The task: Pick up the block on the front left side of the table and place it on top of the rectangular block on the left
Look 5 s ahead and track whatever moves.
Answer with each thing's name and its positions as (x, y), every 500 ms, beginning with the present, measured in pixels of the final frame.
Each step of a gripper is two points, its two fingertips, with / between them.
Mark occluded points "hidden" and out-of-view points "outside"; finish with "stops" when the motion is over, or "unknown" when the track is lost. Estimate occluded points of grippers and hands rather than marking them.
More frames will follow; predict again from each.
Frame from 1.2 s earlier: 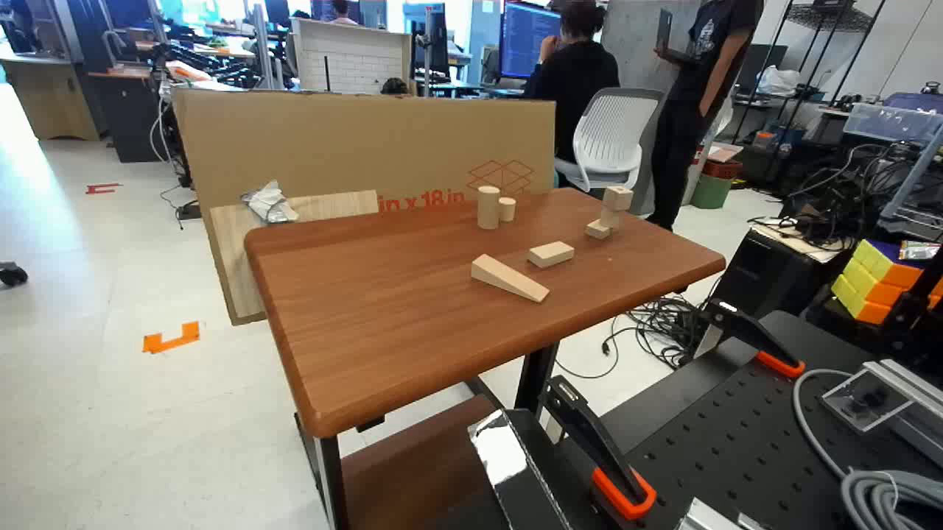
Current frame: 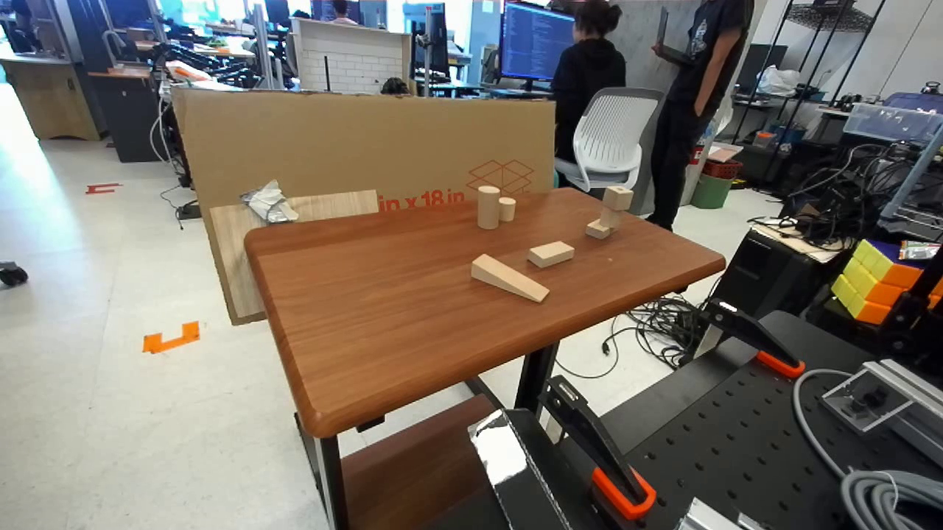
wooden wedge block: (508, 278) (508, 278) (508, 278) (508, 278) (508, 278) (508, 278) (509, 276) (514, 255) (518, 235) (533, 223) (567, 228)
gripper: outside (651, 41)/outside (614, 150)/(563, 144) (566, 195)/(522, 207) (534, 223)/(494, 244) (524, 257)/(486, 282) (505, 275)/(480, 292) (496, 272)/(482, 281) (494, 238)/(481, 246) (531, 220)/(520, 226) (563, 226)/(553, 233)

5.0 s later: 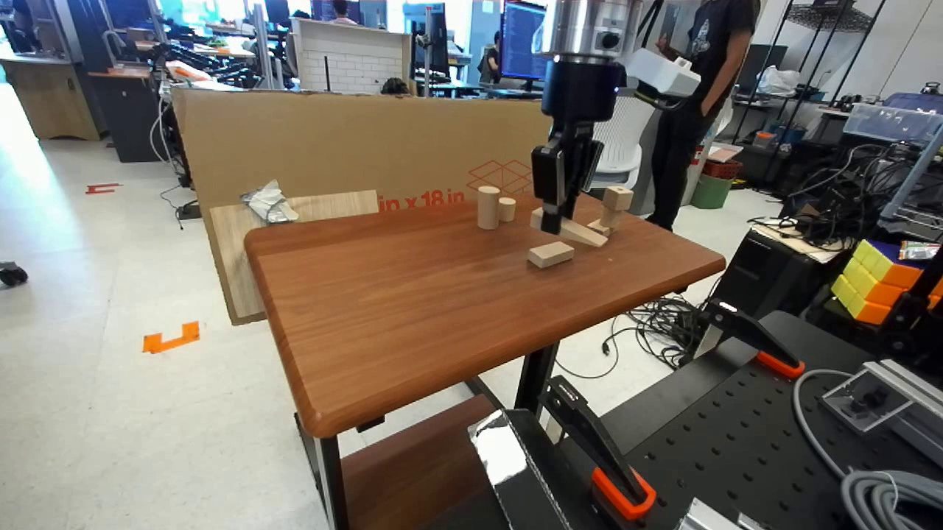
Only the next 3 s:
wooden wedge block: (567, 228) (583, 233) (587, 240) (582, 244) (574, 246) (566, 249) (566, 249)
gripper: (563, 226)/(553, 233) (580, 231)/(571, 239) (583, 240)/(574, 248) (579, 237)/(570, 245) (573, 241)/(564, 249) (561, 243)/(549, 253) (559, 229)/(533, 250)

